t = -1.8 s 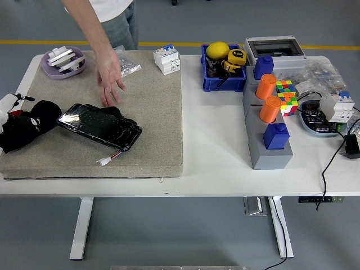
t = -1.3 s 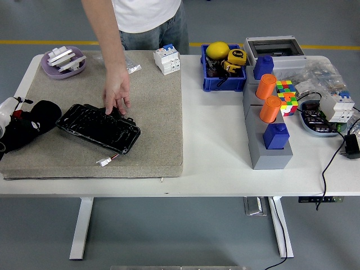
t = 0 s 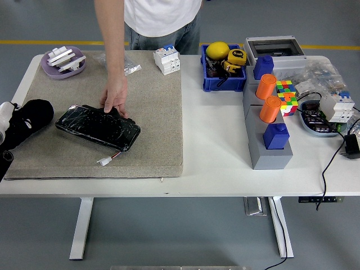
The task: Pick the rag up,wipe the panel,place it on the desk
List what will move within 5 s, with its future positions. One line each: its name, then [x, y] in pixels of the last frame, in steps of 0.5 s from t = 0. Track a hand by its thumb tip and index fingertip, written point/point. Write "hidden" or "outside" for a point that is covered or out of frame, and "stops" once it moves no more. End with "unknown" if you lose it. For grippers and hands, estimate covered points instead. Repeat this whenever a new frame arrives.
black cloth rag: [24, 124] [28, 100] [57, 106] [72, 113] [93, 121] [109, 129] [115, 132] [86, 118] [66, 112] [62, 112] [82, 119]
white and black robot hand: [31, 126]/[22, 109] [34, 105]/[26, 84] [61, 112]/[57, 90] [76, 120]/[73, 98] [96, 130]/[95, 106] [112, 138]/[113, 113] [118, 141]/[120, 115] [87, 125]/[85, 101] [66, 120]/[63, 97] [61, 119]/[57, 97] [82, 127]/[80, 104]

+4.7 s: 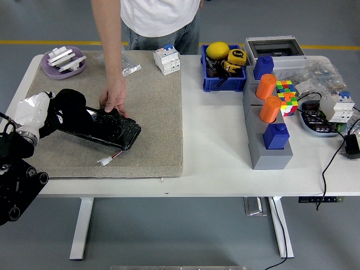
black cloth rag: [64, 113] [94, 123] [116, 131] [113, 129] [90, 123] [67, 117] [65, 117] [89, 122] [114, 129] [122, 131] [98, 124]
white and black robot hand: [63, 120]/[58, 98] [95, 132]/[94, 108] [118, 141]/[121, 115] [115, 140]/[116, 114] [89, 133]/[85, 110] [66, 126]/[61, 104] [63, 126]/[58, 104] [90, 132]/[87, 108] [115, 139]/[116, 114] [122, 143]/[124, 117] [98, 133]/[96, 110]
human hand on the right: [200, 5]/[201, 8] outside outside outside outside [201, 7]/[200, 12] [201, 12]/[202, 17] [202, 13]/[202, 19] [200, 12]/[200, 17] stops

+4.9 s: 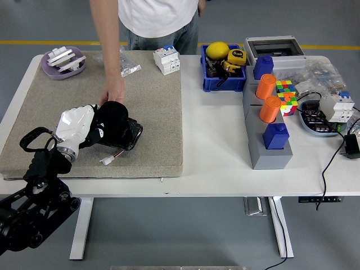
black cloth rag: [105, 125] [74, 119] [52, 115] [34, 112] [33, 117] [34, 125] [33, 127] stops
white and black robot hand: [103, 134]/[102, 110] [75, 129]/[70, 107] [55, 124]/[49, 103] [39, 121]/[31, 99] [39, 124]/[32, 102] [42, 129]/[37, 109] [44, 128]/[34, 106] [45, 117]/[33, 94] [53, 78]/[40, 59] [64, 61]/[50, 45] [67, 64]/[54, 49]
human hand on the left: [107, 111]/[120, 115] [107, 112]/[119, 115] [108, 112]/[120, 115] [110, 95]/[119, 99] [97, 36]/[97, 44] [72, 25]/[68, 31] outside outside outside outside outside
human hand on the right: [199, 12]/[200, 17] [200, 12]/[200, 17] [197, 10]/[197, 16] [192, 14]/[193, 18] [183, 28]/[187, 30] outside outside outside outside outside outside

